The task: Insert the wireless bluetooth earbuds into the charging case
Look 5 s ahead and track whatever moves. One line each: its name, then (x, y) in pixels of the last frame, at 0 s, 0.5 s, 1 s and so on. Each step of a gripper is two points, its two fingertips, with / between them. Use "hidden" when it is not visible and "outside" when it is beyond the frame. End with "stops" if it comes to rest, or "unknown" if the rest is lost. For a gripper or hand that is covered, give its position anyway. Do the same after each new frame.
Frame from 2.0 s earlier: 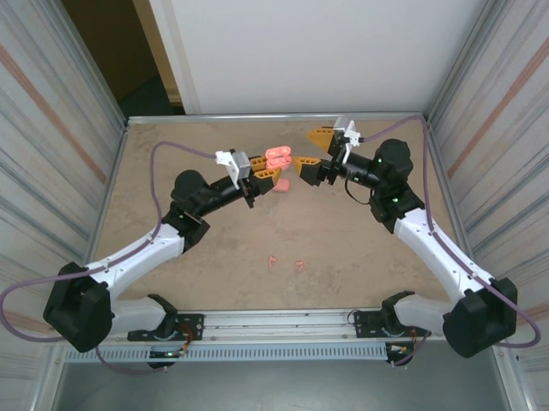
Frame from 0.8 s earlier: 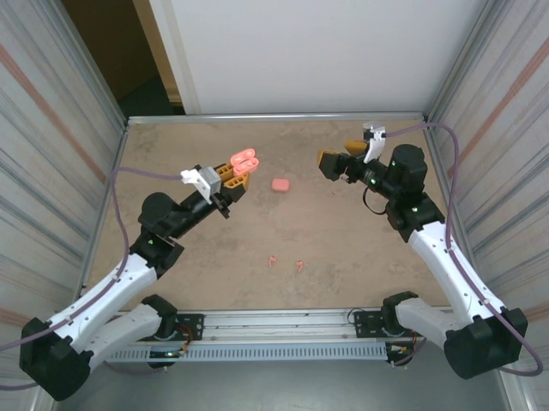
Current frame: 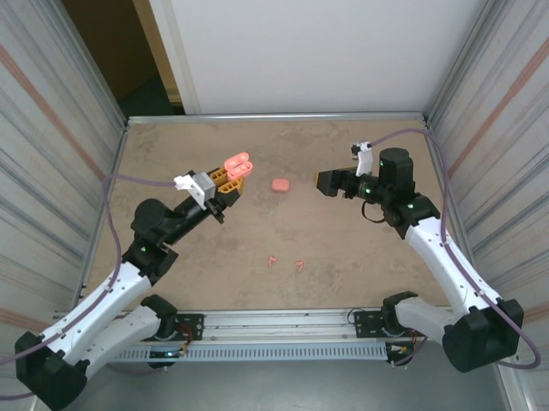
pink earbud: (272, 260) (272, 260) (272, 260) (272, 260) (272, 260) (272, 260) (272, 260) (272, 260) (271, 260) (270, 252) (274, 233)
robot's right gripper: (316, 176)/(335, 172) (308, 193)/(327, 191) (295, 215)/(312, 213) (278, 240)/(291, 236) (270, 252)/(280, 248) (268, 256)/(277, 252) (268, 258)/(276, 254) (268, 260)/(275, 257) (270, 259)/(274, 257) (269, 252)/(272, 250) (275, 230)/(277, 228)

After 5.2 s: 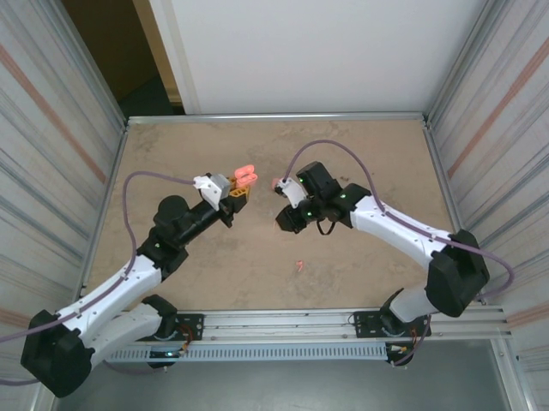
pink charging case: (245, 178) (250, 178) (254, 179) (257, 179) (257, 179) (257, 179) (257, 180) (257, 180) (257, 180) (256, 178) (252, 176)
pink earbud: (276, 224) (275, 205) (273, 186) (270, 171) (260, 172) (255, 174) (253, 176) (253, 179) (254, 182) (253, 180) (248, 177)
robot's left gripper: (244, 182)/(248, 187) (249, 182)/(254, 186) (253, 182)/(257, 187) (257, 184)/(261, 188) (257, 184)/(261, 188) (257, 184)/(261, 188) (257, 185)/(261, 189) (257, 185)/(261, 189) (257, 185)/(261, 189) (256, 184)/(260, 188) (251, 181)/(256, 185)
robot's right gripper: (278, 221)/(280, 219) (284, 198)/(287, 195) (280, 182)/(283, 179) (273, 170)/(275, 167) (262, 173)/(265, 170) (257, 176)/(260, 173) (257, 177)/(260, 173) (257, 181)/(260, 176) (259, 176)/(266, 166) (273, 171)/(285, 159) (282, 179)/(294, 169)

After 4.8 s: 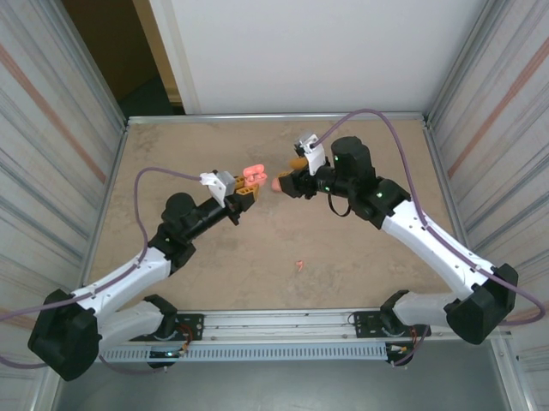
pink charging case: (254, 176) (249, 175) stops
robot's left gripper: (253, 182)/(257, 186) (248, 180)/(253, 184) (245, 179)/(250, 184) stops
robot's right gripper: (279, 175)/(290, 165) (287, 187)/(300, 180) (291, 205)/(303, 201) (294, 222)/(306, 220) (292, 241)/(305, 239) (293, 251)/(306, 248) (294, 262)/(308, 257) (297, 270)/(310, 264) (300, 269)/(309, 265) (297, 267)/(307, 262) (296, 261)/(306, 257)

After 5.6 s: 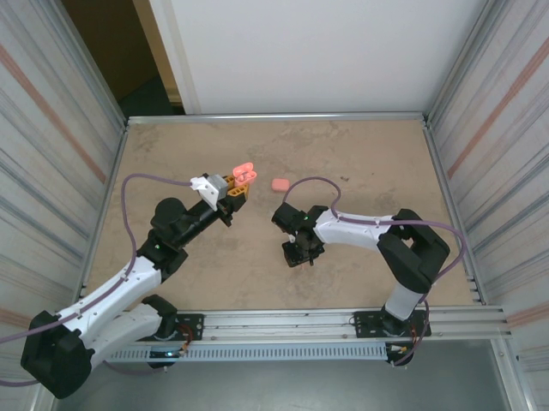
pink charging case: (244, 175) (244, 175) (245, 175) (247, 175) (249, 173) (251, 172) (255, 171) stops
pink earbud: (241, 177) (241, 177) (242, 178) (244, 177) (246, 175) (248, 174) stops
robot's left gripper: (243, 180)/(247, 185) (243, 180)/(247, 185) (243, 180)/(247, 185) (247, 180)/(251, 184) (248, 178)/(252, 182) (251, 178)/(255, 182) (255, 177)/(259, 180) stops
robot's right gripper: (293, 261)/(302, 257) (295, 262)/(301, 259) (295, 257)/(300, 254) (298, 223)/(304, 221) (302, 188)/(308, 187) (296, 164)/(302, 162) (285, 156)/(291, 153) (268, 153)/(274, 149) (262, 156)/(268, 152) (260, 160)/(266, 156) (260, 164)/(267, 159)

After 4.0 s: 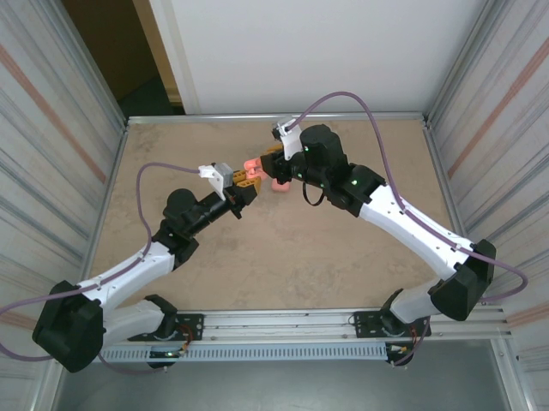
pink charging case: (256, 170) (256, 170) (256, 170) (256, 170) (256, 169) (257, 167) (259, 164) (258, 155) (264, 148) (270, 145) (277, 143)
pink earbud: (251, 171) (251, 171) (251, 171) (252, 171) (253, 170) (254, 168) (255, 165) (254, 157) (260, 149) (266, 146) (272, 144)
pink earbud: hidden hidden hidden hidden hidden (265, 166) (266, 163) (266, 153) (272, 146) (278, 144) (284, 142)
robot's left gripper: (255, 175)/(259, 179) (255, 175)/(259, 179) (255, 176)/(259, 179) (255, 175)/(259, 179) (255, 174)/(259, 178) (256, 174)/(260, 178) (259, 171)/(262, 175) (257, 160)/(260, 165) (264, 151)/(267, 156) (276, 148)/(278, 153) (277, 147)/(279, 153)
robot's right gripper: (262, 156)/(268, 152) (260, 160)/(266, 156) (260, 163)/(267, 159) (257, 167)/(266, 161) (267, 154)/(279, 148) (289, 154)/(312, 145) (307, 145)/(325, 140) (312, 141)/(325, 135) (307, 136)/(317, 129) (306, 132)/(314, 125) (305, 132)/(311, 125)

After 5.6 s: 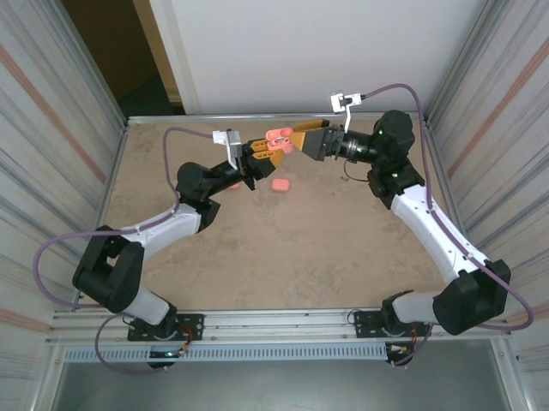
pink charging case: (279, 141) (279, 141) (279, 144) (279, 147) (279, 150) (284, 160) (295, 169) (304, 172) (311, 174) (319, 178) (325, 182)
robot's left gripper: (280, 147)/(281, 152) (280, 146)/(281, 152) (280, 147)/(282, 152) (281, 147)/(282, 152) (279, 151)/(280, 156) (275, 162)/(278, 165) (294, 172)/(298, 175) (302, 174)/(305, 176) (308, 177)/(312, 177) (316, 181)/(320, 181) (323, 183)/(327, 183)
robot's right gripper: (292, 136)/(295, 128) (286, 139)/(289, 131) (285, 139)/(287, 128) (284, 142)/(286, 129) (302, 143)/(311, 129) (314, 156)/(333, 150) (321, 170)/(343, 170) (325, 176)/(348, 177) (329, 180)/(353, 182) (331, 184)/(356, 186) (335, 188)/(360, 189)

